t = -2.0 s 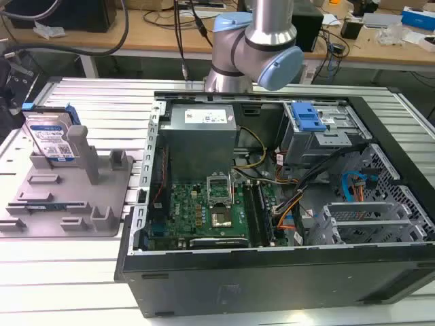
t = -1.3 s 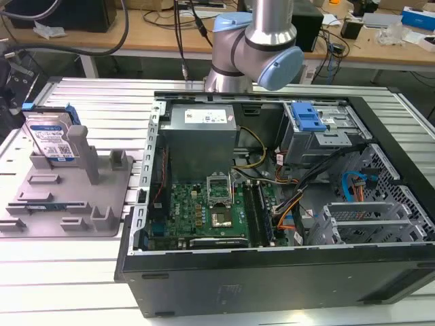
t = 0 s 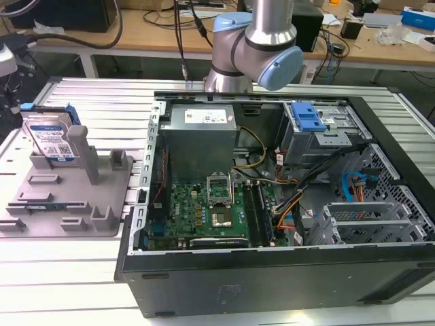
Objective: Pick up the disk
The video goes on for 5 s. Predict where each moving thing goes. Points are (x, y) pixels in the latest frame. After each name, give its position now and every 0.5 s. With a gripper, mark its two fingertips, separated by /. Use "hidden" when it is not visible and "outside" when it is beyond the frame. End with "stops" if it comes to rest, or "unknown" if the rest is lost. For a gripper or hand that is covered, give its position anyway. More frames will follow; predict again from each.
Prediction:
black robot gripper: (19, 127)/(5, 112) (19, 127)/(2, 114) (21, 126)/(0, 116) (25, 124)/(0, 120) (28, 122)/(0, 124) (31, 120)/(0, 129) (30, 120)/(0, 133) (28, 119)/(0, 136) (27, 119)/(3, 138) (26, 119)/(8, 139) (27, 119)/(11, 139)

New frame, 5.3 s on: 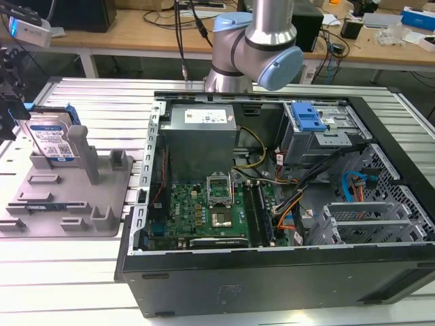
black robot gripper: (28, 119)/(13, 139) (28, 119)/(13, 139) (28, 117)/(13, 137) (25, 111)/(10, 130) (22, 101)/(9, 118) (20, 93)/(9, 110) (20, 92)/(9, 108) (20, 91)/(10, 107) (21, 91)/(11, 107) (23, 92)/(13, 108) (25, 94)/(15, 110)

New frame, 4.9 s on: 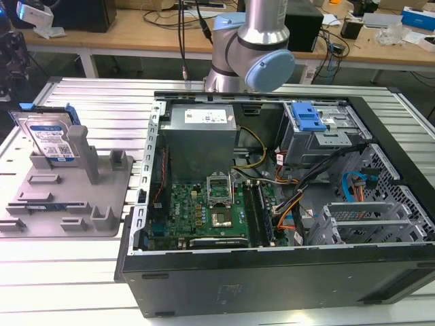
black robot gripper: (24, 93)/(14, 109) (27, 96)/(17, 112) (29, 98)/(20, 115) (32, 101)/(22, 117) (34, 104)/(24, 120) (35, 106)/(26, 122) (37, 109)/(28, 124) (39, 111)/(29, 126) (38, 112)/(30, 127) (37, 114)/(31, 127) (36, 116)/(31, 127)

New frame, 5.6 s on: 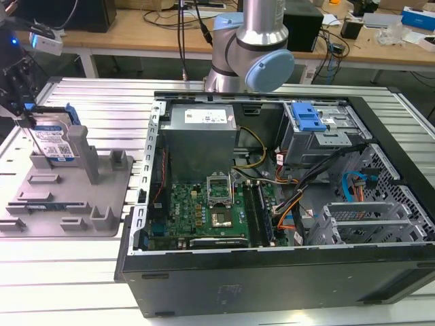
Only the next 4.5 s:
hard disk in blue caddy: (53, 136) (53, 136) (50, 129) (45, 117) (38, 102) (30, 88) (22, 71) (16, 59) (12, 50) (12, 50)
black robot gripper: (35, 118)/(32, 128) (35, 118)/(32, 128) (31, 110)/(28, 120) (24, 96)/(20, 106) (13, 79)/(10, 88) (5, 63)/(2, 73) (1, 43)/(0, 53) (0, 28)/(0, 38) (0, 17)/(0, 27) (0, 17)/(0, 27)

